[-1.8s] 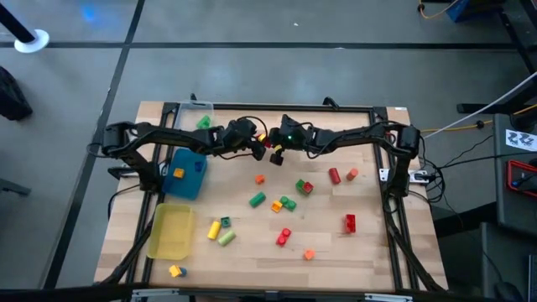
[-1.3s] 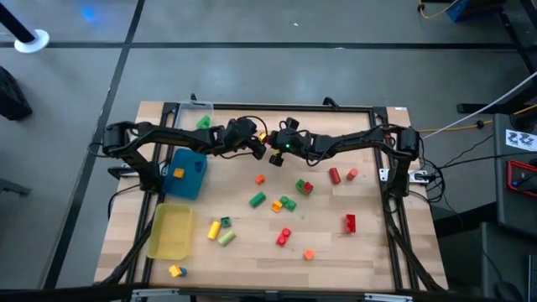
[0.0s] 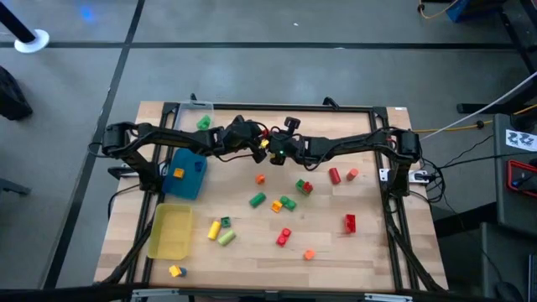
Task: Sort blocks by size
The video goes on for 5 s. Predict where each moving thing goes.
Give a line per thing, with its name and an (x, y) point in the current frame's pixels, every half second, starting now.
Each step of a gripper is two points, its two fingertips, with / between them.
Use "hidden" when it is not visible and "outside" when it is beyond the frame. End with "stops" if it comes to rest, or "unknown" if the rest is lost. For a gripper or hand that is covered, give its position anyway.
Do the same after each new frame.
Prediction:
red two-stud brick: (265, 134) hidden hidden hidden (268, 159) (268, 160) (267, 159) (262, 152) (251, 138) (241, 125) hidden
robot's left gripper: (266, 135)/(267, 136) (267, 136)/(268, 140) (269, 149)/(270, 157) (268, 157)/(268, 164) (267, 161)/(266, 168) (267, 164)/(266, 171) (268, 159)/(268, 161) (268, 158)/(268, 158) (266, 156)/(266, 156) (248, 133)/(248, 133) (209, 126)/(209, 126)
robot's right gripper: (274, 134)/(274, 133) (274, 139)/(274, 139) (275, 149)/(275, 148) (272, 154)/(272, 154) (273, 158)/(273, 157) (273, 160)/(273, 159) (271, 158)/(271, 158) (268, 159)/(268, 157) (277, 154)/(277, 149) (307, 143)/(306, 137) (329, 149)/(327, 143)

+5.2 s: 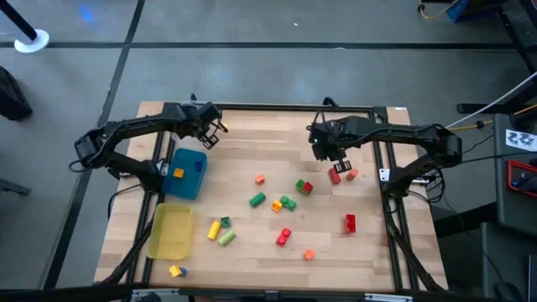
robot's right gripper: (331, 154)/(329, 148) (332, 158)/(331, 153) (317, 159)/(315, 154) (316, 165)/(313, 155) (314, 183)/(306, 173) (315, 193)/(306, 184) (315, 191)/(308, 184) (322, 185)/(315, 174) (324, 186)/(319, 174) (325, 184)/(320, 173) (320, 184)/(317, 177)

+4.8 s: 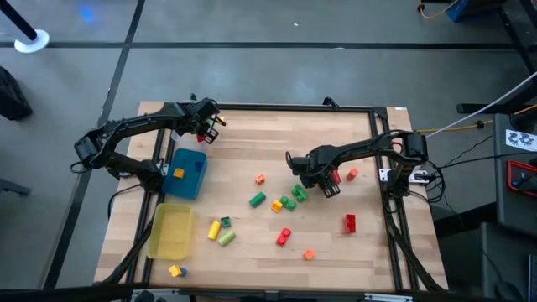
robot's left gripper: (197, 122)/(202, 126) (198, 121)/(203, 125) (221, 122)/(225, 126) (244, 129)/(248, 133) (254, 131)/(257, 134) (260, 138)/(263, 141) (261, 134)/(265, 137) (260, 131)/(263, 134) (258, 130)/(263, 134) (256, 133)/(262, 137) (256, 133)/(262, 138)
robot's right gripper: (324, 182)/(320, 175) (316, 185)/(313, 178) (296, 172)/(293, 164) (275, 146)/(273, 138) (267, 141)/(266, 133) (266, 141)/(265, 132) stops

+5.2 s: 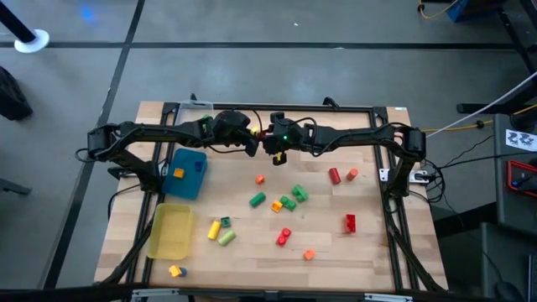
small red block: (262, 136) (261, 137) (255, 131) (249, 127) (247, 130) (246, 132) (242, 136) (223, 149) (203, 162) (188, 172) (189, 170)
robot's left gripper: (256, 133)/(262, 138) (251, 130)/(257, 135) (245, 128)/(249, 133) (242, 127)/(246, 133) (244, 130)/(247, 136) (245, 129)/(248, 134) (246, 131)/(247, 133) (221, 143)/(223, 146) (183, 165)/(186, 168) (184, 160)/(191, 165) (231, 138)/(235, 143)
robot's right gripper: (263, 141)/(262, 132) (263, 141)/(262, 133) (256, 135)/(256, 126) (249, 131)/(249, 122) (248, 136)/(247, 127) (247, 137)/(246, 128) (247, 138)/(246, 128) (267, 144)/(264, 131) (296, 157)/(290, 145) (300, 158)/(294, 147) (319, 163)/(312, 152)

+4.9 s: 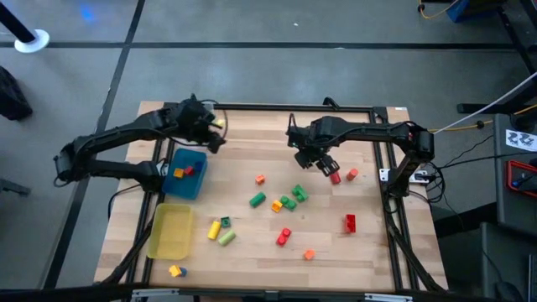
small orange block: (259, 179) (259, 179) (259, 179) hidden hidden hidden hidden hidden hidden hidden (182, 182)
robot's left gripper: (221, 138)/(226, 142) (249, 160)/(253, 167) (258, 172)/(261, 179) (260, 175)/(262, 182) (260, 173)/(261, 179) (255, 170)/(256, 173) (219, 166)/(220, 170) (181, 169)/(185, 174) stops
robot's right gripper: (319, 163)/(311, 152) (326, 162)/(319, 151) (331, 162)/(325, 150) (337, 163)/(332, 152) (335, 165)/(335, 153) (333, 173)/(335, 161) (332, 173)/(335, 161) (332, 173)/(335, 162) (334, 174)/(339, 164) (329, 175)/(334, 165) (338, 174)/(343, 164)

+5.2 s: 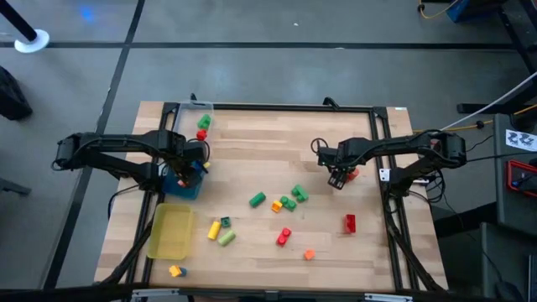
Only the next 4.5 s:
red cylinder: hidden hidden hidden hidden (279, 145) (273, 141) (270, 139) (270, 139) (266, 141) (260, 145)
robot's left gripper: (185, 171)/(190, 177) (187, 171)/(192, 177) (187, 171)/(192, 177) (204, 168)/(208, 174) (233, 157)/(235, 164) (254, 138)/(254, 148) (271, 138)/(272, 148) (276, 136)/(277, 146) (276, 138)/(277, 145) (274, 141)/(274, 148)
robot's right gripper: (340, 174)/(346, 164) (339, 173)/(347, 164) (338, 179)/(345, 170) (331, 174)/(335, 169) (281, 154)/(283, 147) (267, 143)/(267, 134) (266, 143)/(267, 133) (266, 143)/(267, 133) (267, 142)/(267, 133) (270, 143)/(270, 125)

